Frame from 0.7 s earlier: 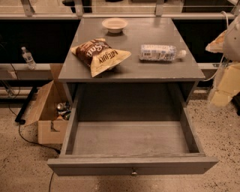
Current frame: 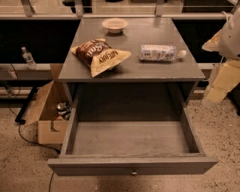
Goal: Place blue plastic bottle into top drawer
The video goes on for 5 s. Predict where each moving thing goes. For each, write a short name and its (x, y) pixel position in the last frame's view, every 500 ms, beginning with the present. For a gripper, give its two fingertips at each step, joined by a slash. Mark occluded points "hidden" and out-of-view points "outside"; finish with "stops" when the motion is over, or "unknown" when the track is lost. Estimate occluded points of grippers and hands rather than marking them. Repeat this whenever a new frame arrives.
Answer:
clear plastic bottle with blue label: (161, 53) (161, 53) (161, 53) (161, 53) (161, 53) (161, 53) (161, 53) (161, 53) (161, 54) (162, 55) (166, 54)
robot gripper with yellow fingers: (207, 105)/(203, 48) (199, 98)/(198, 45) (192, 90)/(193, 43) (180, 79)/(182, 35) (168, 72)/(170, 32) (160, 70)/(164, 35) (153, 69)/(158, 37) (150, 69)/(155, 39) (148, 68)/(151, 44) (147, 66)/(150, 47) (151, 61)/(153, 45)

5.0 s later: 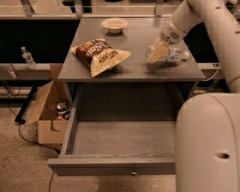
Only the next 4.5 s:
clear plastic bottle with blue label: (166, 54) (172, 61) (177, 68) (176, 74) (167, 87) (155, 104) (148, 118) (146, 127) (149, 130) (152, 133)
robot gripper with yellow fingers: (151, 61)/(153, 45) (157, 68)/(159, 51) (164, 74)/(164, 56) (160, 79)/(161, 61) (155, 89)/(157, 71) (146, 105)/(149, 87) (139, 117)/(142, 101) (135, 125)/(138, 109) (135, 127)/(138, 113) (135, 129)/(138, 115)

